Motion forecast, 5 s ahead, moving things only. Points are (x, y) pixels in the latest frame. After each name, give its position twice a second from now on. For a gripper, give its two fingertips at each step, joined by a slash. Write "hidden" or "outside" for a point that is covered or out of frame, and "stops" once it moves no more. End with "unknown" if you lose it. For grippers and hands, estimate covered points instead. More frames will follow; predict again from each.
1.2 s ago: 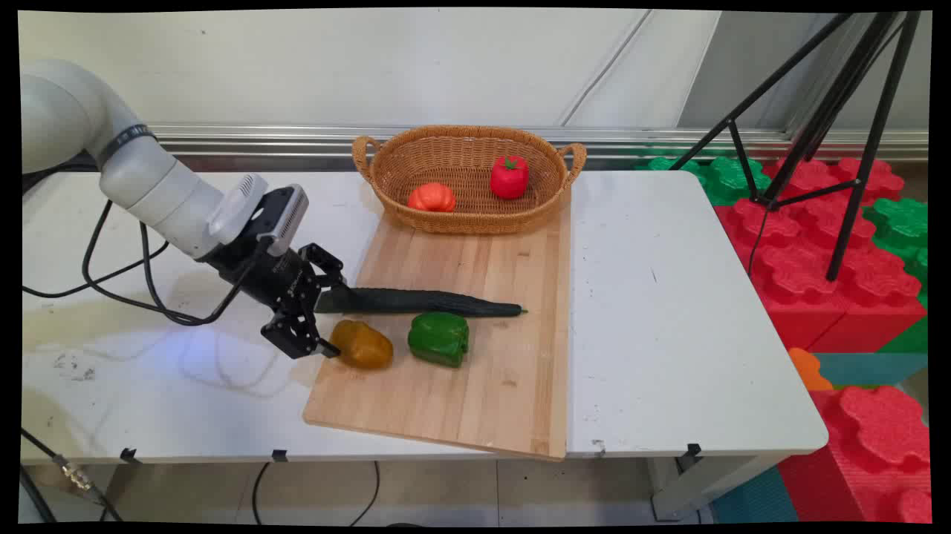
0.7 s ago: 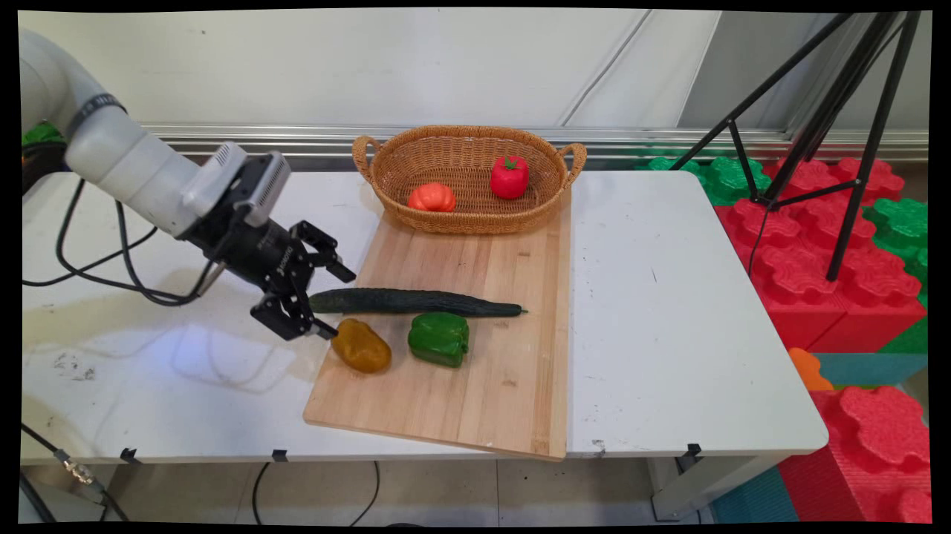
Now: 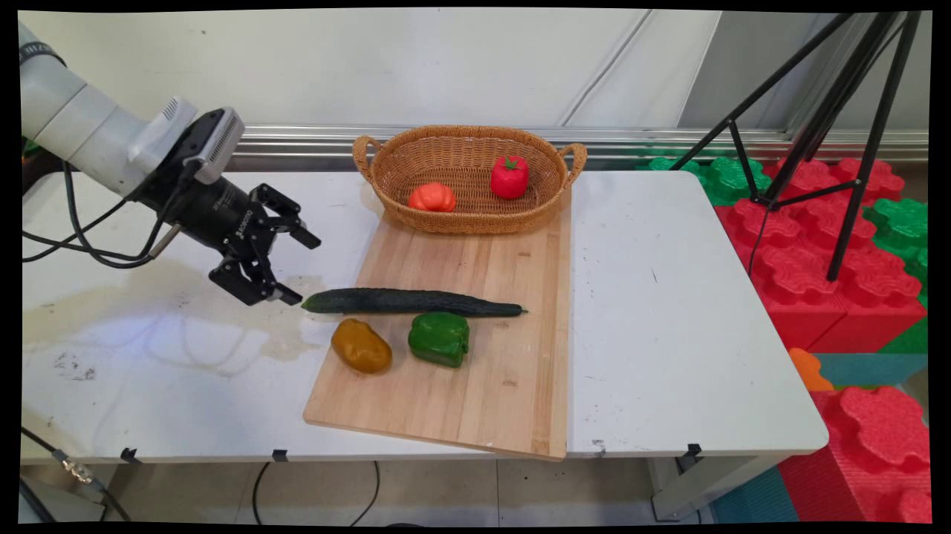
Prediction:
dark green cucumber: (413, 301) (413, 301) (413, 301) (413, 300) (413, 294) (409, 276) (399, 239) (407, 190) (422, 150) (433, 149) (445, 152)
black robot gripper: (300, 300)/(318, 243) (303, 304)/(318, 252) (319, 312)/(335, 263) (330, 313)/(342, 271) (336, 301)/(344, 278) (329, 286)/(338, 264) (312, 255)/(320, 230) (318, 211)/(325, 185) (339, 171)/(345, 146) (359, 161)/(367, 139) (377, 162)/(386, 137)

